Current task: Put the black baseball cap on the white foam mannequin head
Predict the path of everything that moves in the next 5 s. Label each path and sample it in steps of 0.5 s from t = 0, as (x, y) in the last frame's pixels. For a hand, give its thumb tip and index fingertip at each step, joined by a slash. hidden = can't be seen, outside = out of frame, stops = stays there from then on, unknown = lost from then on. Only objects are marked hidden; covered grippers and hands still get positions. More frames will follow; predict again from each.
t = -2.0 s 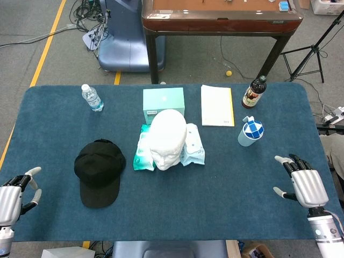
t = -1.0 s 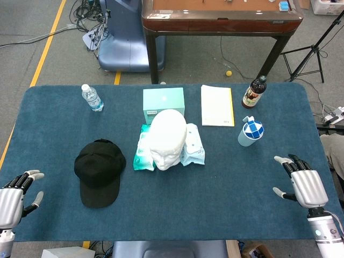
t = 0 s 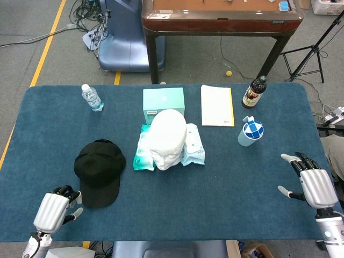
black baseball cap: (99, 173) (99, 173) (99, 173) (99, 173) (99, 173) (99, 173) (99, 173) (99, 171) (98, 166) (96, 157) (92, 149)
left robot hand: (82, 209)/(80, 203) (88, 209)/(86, 204) (89, 211)/(86, 206) (88, 212)/(86, 206) (94, 211)/(91, 206) (99, 211)/(97, 206) (103, 208)/(101, 203) (102, 206)/(99, 201) (100, 200)/(97, 193) (96, 190)/(95, 183) (92, 179)/(92, 175)
right robot hand: (278, 187)/(281, 155) (280, 186)/(284, 154) (281, 185)/(285, 154) (281, 185)/(285, 154) (282, 186)/(285, 154) (283, 186)/(288, 154) stops

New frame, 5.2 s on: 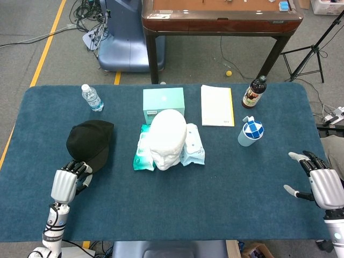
black baseball cap: (90, 145) (89, 144) (89, 143) (88, 141) (82, 135) (77, 122) (92, 109) (126, 110) (155, 122) (164, 134) (164, 145)
left robot hand: (91, 175)/(91, 171) (88, 173)/(88, 169) (86, 171)/(85, 169) (79, 167)/(79, 166) (70, 163)/(70, 161) (66, 154)/(66, 151) (82, 146)/(82, 143) (115, 148)/(115, 145) (145, 159)/(147, 156) (158, 172)/(160, 170) (160, 183)/(164, 183)
right robot hand: (284, 186)/(289, 154) (284, 186)/(289, 154) (285, 186)/(290, 154) (286, 187)/(291, 154) (286, 187)/(291, 154) (287, 186)/(292, 154) (289, 186)/(296, 153) (293, 185)/(301, 152) (297, 183)/(306, 150) (298, 182)/(308, 149) (298, 181)/(308, 148)

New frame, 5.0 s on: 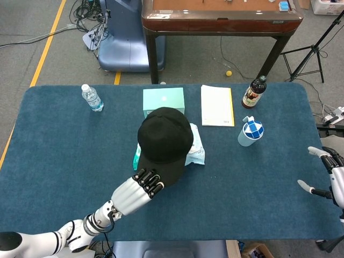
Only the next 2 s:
left robot hand: (160, 184)/(163, 184) (153, 182)/(163, 174) (128, 184)/(138, 170) (92, 187)/(100, 169) (60, 192)/(64, 174)
right robot hand: (298, 181)/(309, 148) (296, 180)/(306, 147) (295, 180)/(304, 148) (291, 182)/(299, 150) (284, 184)/(290, 153)

